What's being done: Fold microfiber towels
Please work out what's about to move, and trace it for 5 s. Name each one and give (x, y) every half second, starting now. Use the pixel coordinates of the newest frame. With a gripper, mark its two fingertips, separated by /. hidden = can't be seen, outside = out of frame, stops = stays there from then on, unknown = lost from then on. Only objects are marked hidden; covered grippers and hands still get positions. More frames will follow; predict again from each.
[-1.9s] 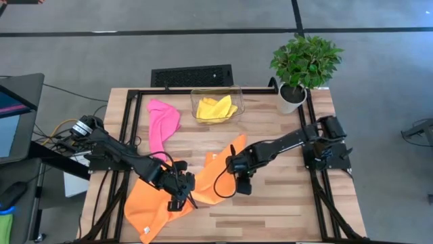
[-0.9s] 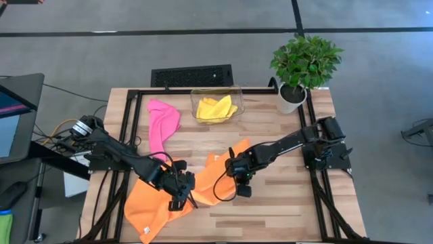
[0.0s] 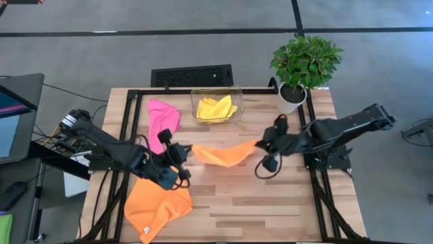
orange microfiber towel: (225, 154) (227, 130) (227, 143) (226, 156) (224, 167) (221, 173) (221, 169) (221, 163) stops
robot's left gripper: (193, 145)/(193, 145) (192, 115)/(192, 115) (197, 129)/(197, 129) (189, 159)/(189, 159) (187, 184)/(187, 184) (182, 192)/(182, 192) (186, 181)/(186, 181) (188, 158)/(188, 158) (190, 155)/(191, 155) (189, 148)/(191, 152) (191, 159)/(191, 164)
robot's right gripper: (255, 144)/(255, 144) (267, 119)/(267, 118) (268, 129)/(268, 129) (265, 164)/(265, 164) (269, 183)/(269, 182) (260, 197)/(260, 197) (259, 181)/(259, 181) (257, 162)/(257, 162) (258, 161)/(259, 160) (255, 159)/(260, 154) (252, 169)/(258, 161)

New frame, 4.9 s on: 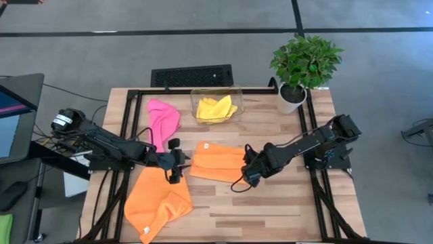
robot's left gripper: (191, 159)/(191, 165) (191, 158)/(191, 164) (196, 157)/(196, 162) (201, 153)/(201, 158) (201, 142)/(201, 148) (199, 135)/(200, 140) (200, 138)/(201, 143) (199, 143)/(200, 149) (200, 145)/(201, 151) (200, 147)/(201, 152) (200, 150)/(201, 155)
robot's right gripper: (253, 168)/(259, 160) (252, 169)/(257, 161) (251, 169)/(257, 161) (250, 170)/(256, 162) (248, 174)/(253, 165) (246, 177)/(250, 167) (245, 171)/(248, 162) (248, 165)/(251, 156) (249, 161)/(249, 159) (249, 149)/(249, 149) (249, 151)/(250, 150)

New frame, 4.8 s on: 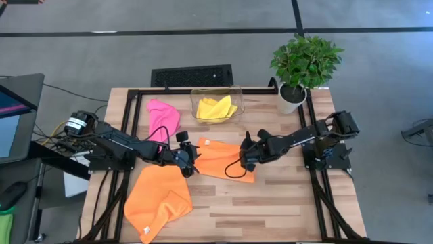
orange microfiber towel: (224, 160) (224, 160) (224, 160) (224, 160) (225, 160) (225, 160) (235, 159) (237, 160) (244, 161) (248, 162) (252, 162)
robot's left gripper: (200, 148)/(201, 153) (200, 154)/(201, 160) (197, 168)/(196, 173) (197, 168)/(196, 174) (195, 165)/(195, 171) (196, 167)/(196, 169) (215, 163)/(215, 163) (219, 162)/(219, 162) (229, 161)/(229, 161) (244, 162)/(244, 162) (249, 159)/(249, 159)
robot's right gripper: (249, 148)/(250, 147) (248, 151)/(251, 147) (245, 155)/(250, 146) (240, 166)/(244, 155) (242, 179)/(246, 169) (244, 184)/(247, 173) (253, 175)/(259, 165) (259, 171)/(266, 162) (255, 171)/(261, 162) (262, 167)/(268, 158) (266, 167)/(271, 157)

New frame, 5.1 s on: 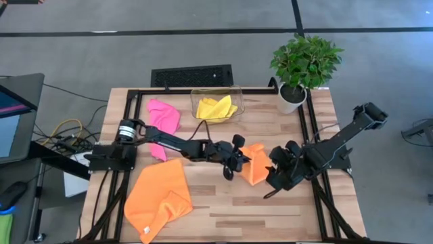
robot's left gripper: (251, 160)/(251, 160) (258, 163)/(258, 163) (257, 162)/(257, 162) (259, 160)/(258, 165) (261, 165)/(259, 171) (240, 156)/(239, 162) (233, 158)/(233, 164) (233, 161)/(232, 167) (234, 165)/(232, 171) (238, 165)/(235, 171) (240, 164)/(237, 169)
robot's right gripper: (266, 167)/(271, 157) (266, 168)/(272, 158) (266, 168)/(272, 159) (266, 168)/(272, 159) (266, 169)/(272, 160) (262, 171)/(266, 161) (251, 162)/(255, 153) (255, 164)/(259, 155) (254, 170)/(256, 159) stops

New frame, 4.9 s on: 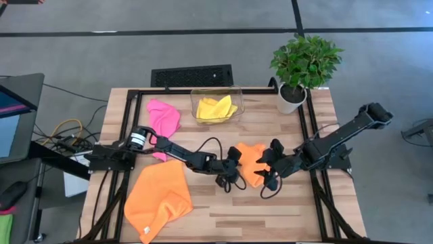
orange microfiber towel: (252, 164) (247, 159) (239, 156) (230, 149) (224, 134) (218, 120) (214, 108) (217, 82) (217, 87) (214, 104) (212, 108)
robot's left gripper: (241, 164)/(238, 169) (236, 161)/(236, 162) (223, 161)/(223, 161) (219, 144)/(219, 144) (213, 120)/(213, 120) (210, 96)/(210, 96) (210, 96)/(210, 96) (213, 73)/(213, 73) (210, 85)/(210, 85) (214, 101)/(214, 101) (212, 102)/(213, 103)

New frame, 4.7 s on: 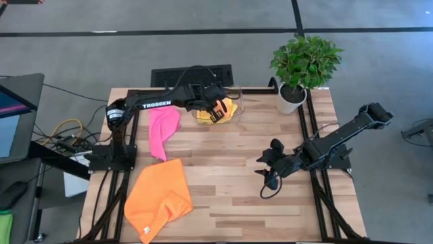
orange microfiber towel: (158, 198) (158, 198) (158, 198) (158, 198) (158, 198) (158, 198) (158, 198) (158, 198) (160, 196) (168, 193) (170, 192)
robot's left gripper: (213, 103)/(213, 103) (211, 101)/(213, 104) (212, 100)/(215, 105) (214, 110)/(215, 114) (215, 94)/(218, 99) (190, 124)/(193, 129) (175, 173)/(177, 178) (173, 180)/(175, 185) (177, 178)/(179, 183) (190, 173)/(191, 178) (198, 165)/(199, 170)

